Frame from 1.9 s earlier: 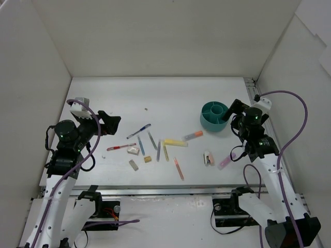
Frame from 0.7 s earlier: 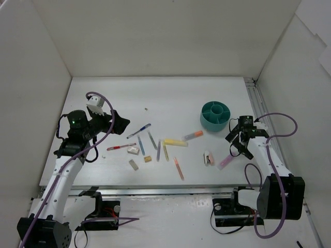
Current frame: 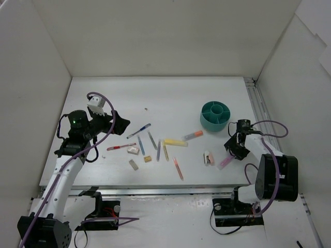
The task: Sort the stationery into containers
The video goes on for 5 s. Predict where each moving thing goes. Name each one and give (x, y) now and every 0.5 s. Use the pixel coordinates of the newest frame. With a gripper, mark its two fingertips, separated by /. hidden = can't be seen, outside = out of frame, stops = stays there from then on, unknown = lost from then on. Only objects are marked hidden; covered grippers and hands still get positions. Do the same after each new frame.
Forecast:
thick purple highlighter: (227, 161) (226, 160) hidden hidden hidden hidden hidden hidden (226, 117) hidden (226, 117)
thick yellow highlighter: (176, 143) (176, 143) (176, 143) (176, 143) (176, 143) (176, 143) (176, 143) hidden (173, 142) (172, 135) (170, 118)
robot's left gripper: (114, 117)/(129, 121) (114, 118)/(129, 121) (119, 119)/(133, 123) (131, 118)/(144, 124) (135, 119)/(149, 125) (152, 118)/(163, 128) (173, 131)/(178, 145) (173, 139)/(177, 151) (175, 143)/(175, 144) (172, 140)/(173, 141) (168, 114)/(169, 113)
robot's right gripper: (228, 151)/(234, 157) (230, 151)/(233, 153) (234, 101)/(237, 102) (234, 89)/(236, 90) (232, 99)/(235, 100) (227, 105)/(234, 108) (227, 99)/(244, 109) (226, 104)/(244, 114) (228, 109)/(246, 118) (214, 115)/(232, 119) (179, 135)/(192, 120)

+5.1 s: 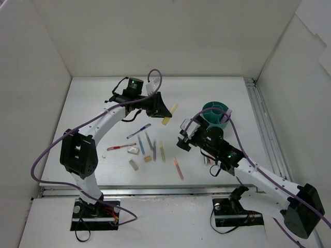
thick yellow highlighter: (170, 114) (166, 135) (166, 143) (165, 142) (183, 126) (213, 108) (228, 103) (226, 106) (224, 112) stops
robot's left gripper: (171, 117)/(172, 116) (168, 136)/(169, 135) (169, 145)/(170, 144) (170, 144)/(171, 144) (158, 133)/(169, 131) (138, 113)/(152, 113) (141, 117)/(154, 118) (143, 117)/(156, 119) (147, 120)/(160, 124) (162, 128)/(173, 137) (181, 131)/(188, 145)
robot's right gripper: (178, 137)/(189, 120) (173, 135)/(178, 116) (170, 143)/(171, 126) (168, 145)/(167, 141) (172, 134)/(173, 131) (217, 107)/(220, 107) (225, 106)/(228, 106) (221, 109)/(224, 109) (217, 110)/(227, 111) (222, 107)/(238, 108) (229, 101)/(248, 104)

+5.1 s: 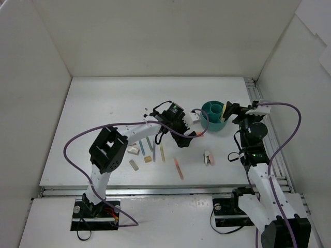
thick highlighter with orange cap: (192, 135) (192, 135) (186, 135) (182, 135) hidden hidden (208, 110) hidden hidden hidden hidden
robot's left gripper: (182, 132)/(188, 145) (185, 131)/(190, 142) (187, 135)/(187, 137) (177, 128)/(179, 129) (179, 123)/(180, 125) (181, 122)/(183, 124) (141, 115)/(158, 122) (119, 129)/(137, 130) (123, 131)/(140, 132) stops
robot's right gripper: (228, 102)/(247, 105) (224, 109)/(242, 112) (222, 111)/(240, 113) (199, 117)/(214, 117) (185, 115)/(197, 116) (184, 111)/(185, 112) (223, 99)/(226, 99) (230, 106)/(232, 107) (227, 105)/(229, 106) (223, 111)/(225, 111) (220, 113)/(231, 115)

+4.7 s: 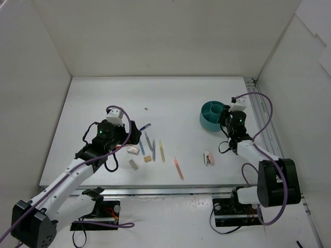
slim orange pen: (178, 168) (178, 168) (178, 168) (178, 168) (178, 168) (179, 167) (183, 160) hidden hidden hidden (208, 119)
robot's left gripper: (123, 131)/(140, 132) (122, 130)/(139, 131) (118, 132)/(135, 131) (110, 143)/(127, 138) (112, 148)/(127, 143) (113, 147)/(128, 142) (113, 144)/(129, 141) (120, 136)/(135, 134) (132, 132)/(146, 132) (145, 133)/(159, 135) (158, 139)/(173, 141)
robot's right gripper: (222, 113)/(227, 114) (218, 113)/(235, 115) (213, 102)/(232, 102) (171, 127)/(187, 120) (166, 153)/(181, 145) (173, 161)/(176, 160) (179, 140)/(179, 140) (204, 99)/(204, 99) (205, 99)/(206, 99) (203, 109)/(214, 104) (221, 102)/(241, 103)

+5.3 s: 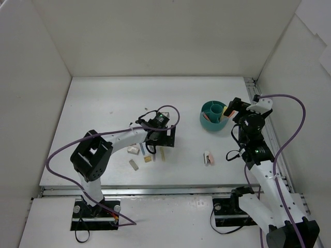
slim yellow pen: (162, 151) (162, 151) (166, 146) (187, 113) (202, 93) (212, 100) (210, 109) (210, 118) stops
robot's left gripper: (157, 145)/(173, 146) (161, 146)/(166, 146) (169, 139)/(169, 139) (192, 101)/(192, 101) (203, 87)/(203, 87) (214, 93)/(215, 93) (210, 102)/(210, 102) (202, 108)/(213, 113) (155, 102)/(171, 102) (108, 148)/(126, 141) (100, 155)/(118, 147)
robot's right gripper: (231, 102)/(250, 108) (231, 107)/(250, 114) (233, 107)/(252, 114) (234, 111)/(252, 118) (245, 110)/(263, 121) (249, 112)/(266, 124) (250, 112)/(267, 124) (242, 110)/(261, 119) (197, 110)/(216, 109) (152, 135)/(168, 132) (151, 139)/(166, 137)

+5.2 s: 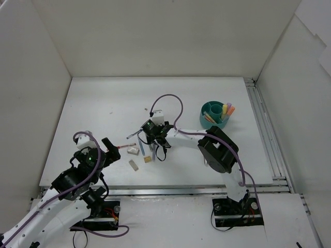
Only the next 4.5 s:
slim purple pen: (154, 150) (156, 152) hidden hidden hidden (214, 115) (212, 116) (209, 117) stops
robot's left gripper: (99, 156)/(117, 148) (100, 155)/(118, 147) (104, 155)/(121, 148) (105, 153)/(123, 146) (111, 146)/(129, 140) (117, 143)/(135, 137) (116, 141)/(133, 135) (116, 142)/(133, 135) (128, 134)/(145, 130) (145, 132)/(161, 129)
robot's right gripper: (153, 139)/(163, 138) (157, 143)/(164, 142) (160, 147)/(161, 147) (171, 123)/(172, 123) (205, 98)/(206, 98) (206, 103)/(207, 103) (204, 104)/(204, 103) (205, 109)/(209, 104) (209, 100)/(225, 91) (218, 104)/(235, 104)

